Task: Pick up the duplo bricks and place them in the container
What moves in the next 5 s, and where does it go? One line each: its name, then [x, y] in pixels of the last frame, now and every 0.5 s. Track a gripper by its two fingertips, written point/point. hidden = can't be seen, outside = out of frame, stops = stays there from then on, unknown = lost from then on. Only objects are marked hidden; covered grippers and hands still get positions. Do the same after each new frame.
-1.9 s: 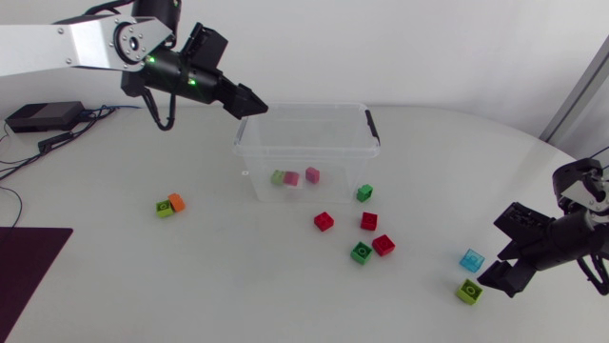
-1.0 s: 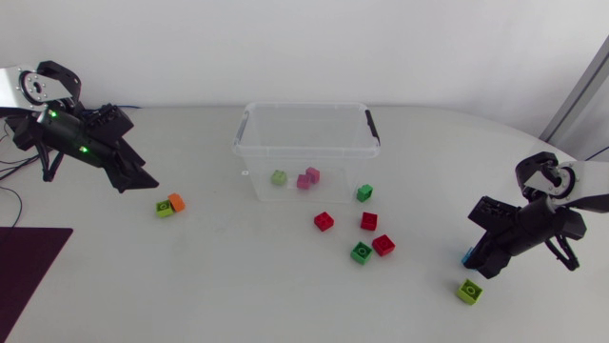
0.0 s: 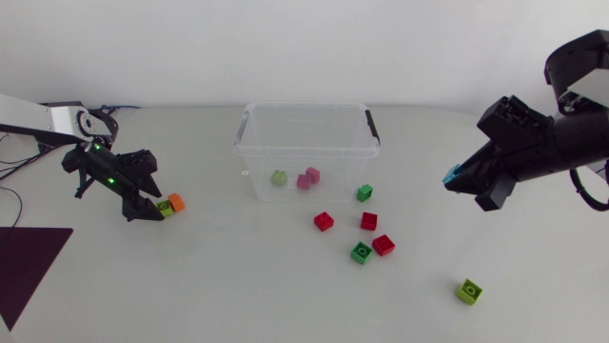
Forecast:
light blue duplo brick: [453, 175] [405, 148] [356, 120] [336, 168] [334, 181] stops
lime green duplo brick: [165, 208] [159, 192] [153, 177] [203, 135] [258, 114] [279, 144] [293, 184] stops
red duplo brick: [383, 245] [383, 245] [383, 245] [383, 245] [383, 245] [383, 245] [383, 245] [383, 241] [390, 216] [394, 151] [368, 113]
robot's left gripper: [163, 198]/[165, 222] [171, 208]/[172, 216] [156, 182]/[157, 192] [211, 137]/[215, 147] [265, 100]/[273, 108] [264, 111]/[285, 129] [179, 121]/[205, 141] [158, 160]/[181, 180] [162, 186]/[181, 206] [167, 201]/[185, 219] [179, 205]/[185, 211]
robot's right gripper: [443, 191]/[450, 181] [403, 144]/[412, 135] [346, 123]/[354, 115] [329, 137]/[351, 120] [359, 167]/[385, 144] [381, 226]/[405, 199] [379, 257]/[403, 235] [380, 257]/[394, 244] [390, 234]/[400, 226] [393, 169]/[405, 160] [363, 130]/[375, 123]

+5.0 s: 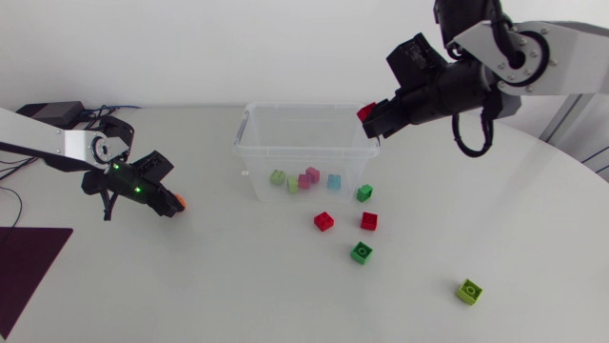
red duplo brick: [368, 113] [339, 151] [310, 188] [311, 188] [312, 188] [312, 188] [312, 188] hidden hidden hidden hidden
orange duplo brick: [177, 203] [213, 149] [249, 95] [257, 127] [266, 159] [272, 185] hidden hidden hidden hidden [274, 187]
lime green duplo brick: [468, 292] [468, 292] [468, 292] [468, 292] [468, 292] [468, 292] [470, 271] [473, 252] [477, 240] [483, 230] [488, 219]
red duplo brick: [324, 221] [324, 221] [324, 221] [324, 221] [324, 221] [324, 221] [324, 221] [324, 221] [326, 225] [330, 230] [334, 234]
robot's left gripper: [179, 205]/[185, 211] [179, 156]/[187, 163] [247, 104]/[256, 110] [272, 118]/[289, 128] [256, 105]/[282, 125] [257, 177]/[275, 208] [292, 217]/[308, 247] [307, 226]/[329, 251] [309, 218]/[332, 240] [318, 218]/[331, 230] [328, 233]/[336, 241]
robot's right gripper: [363, 130]/[375, 123] [328, 134]/[353, 120] [378, 164]/[411, 145] [435, 240]/[466, 215] [462, 299]/[486, 268] [461, 313]/[477, 289] [467, 293]/[474, 282] [466, 266]/[474, 256] [471, 259]/[480, 249] [475, 259]/[484, 248] [477, 238]/[486, 227]

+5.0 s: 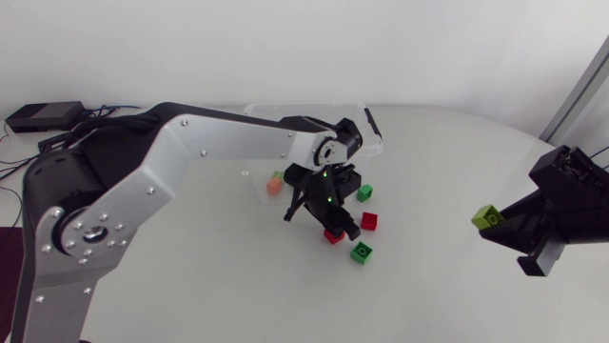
lime green duplo brick: [488, 219] [437, 178] [386, 137] [347, 129] [327, 171] [327, 171] [327, 171] hidden [327, 171] stops
red duplo brick: [334, 234] [327, 263] [321, 291] [317, 308] [317, 308] [318, 308] [319, 308] [309, 264] [295, 159] [290, 147] [285, 192]
dark green duplo brick: [361, 252] [361, 252] [361, 252] [361, 252] [361, 252] [361, 252] [361, 252] [361, 252] [361, 252] [364, 245] [374, 192]
robot's left gripper: [328, 233]/[336, 241] [300, 255]/[308, 266] [292, 245]/[309, 273] [296, 264]/[293, 316] [315, 292]/[294, 339] [321, 292]/[299, 331] [319, 304]/[306, 326] [308, 262]/[302, 281] [290, 138]/[297, 152] [286, 126]/[296, 135] [263, 97]/[292, 118]
robot's right gripper: [477, 238]/[486, 227] [450, 200]/[460, 188] [375, 162]/[385, 154] [336, 129]/[357, 116] [400, 167]/[430, 149] [431, 224]/[462, 199] [447, 234]/[478, 208] [395, 264]/[418, 235] [358, 266]/[380, 240] [351, 265]/[365, 247] [370, 217]/[379, 207]

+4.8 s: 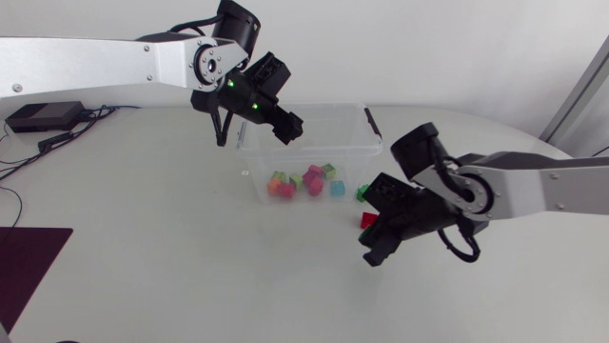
red duplo brick: [309, 179] [309, 179] [309, 179] [309, 179] [309, 179] [309, 179] [309, 179] [309, 179] [309, 179] [307, 178] [297, 175]
dark green duplo brick: [369, 234] [382, 129] [342, 118] [324, 179] [324, 179] [324, 179] [324, 179] [324, 179] [324, 179] [323, 180] [317, 182]
green duplo brick: [364, 192] [364, 192] [364, 192] [364, 192] [364, 192] [364, 192] [366, 193] [377, 190] [392, 153] [356, 122] [342, 167]
robot's left gripper: [279, 119]/[302, 138] [220, 79]/[257, 100] [183, 115]/[223, 135] [160, 135]/[201, 154] [144, 161]/[187, 180] [127, 174]/[172, 192] [114, 177]/[161, 194] [105, 189]/[154, 204] [84, 196]/[138, 208] [63, 194]/[121, 203] [44, 201]/[106, 205]
robot's right gripper: [362, 246]/[370, 236] [365, 146]/[376, 138] [332, 121]/[346, 114] [355, 127]/[387, 110] [375, 191]/[403, 174] [363, 202]/[388, 187] [357, 203]/[376, 190] [371, 204]/[379, 197] [384, 154]/[395, 145] [341, 127]/[352, 121] [336, 125]/[368, 104]

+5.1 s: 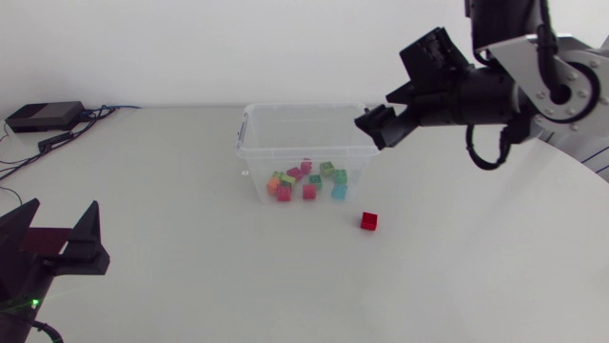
red duplo brick: [369, 221] [369, 221] [369, 221] [369, 221] [381, 186] [366, 97] [326, 142] [316, 168] stops
robot's left gripper: [43, 203]/[106, 207] [48, 206]/[107, 207] [60, 207]/[117, 208] [63, 211]/[119, 213] [62, 212]/[118, 213] [62, 212]/[118, 213] [62, 212]/[118, 213] [62, 212]/[118, 213] [62, 212]/[118, 213] [62, 212]/[118, 213] [71, 212]/[125, 214]
robot's right gripper: [350, 129]/[384, 105] [372, 228]/[393, 196] [364, 241]/[377, 214] [366, 240]/[373, 221] [383, 221]/[387, 210] [361, 115]/[371, 106] [312, 131]/[329, 116] [359, 100]/[397, 76] [452, 117]/[506, 96] [509, 153]/[577, 138] [490, 196]/[550, 191]

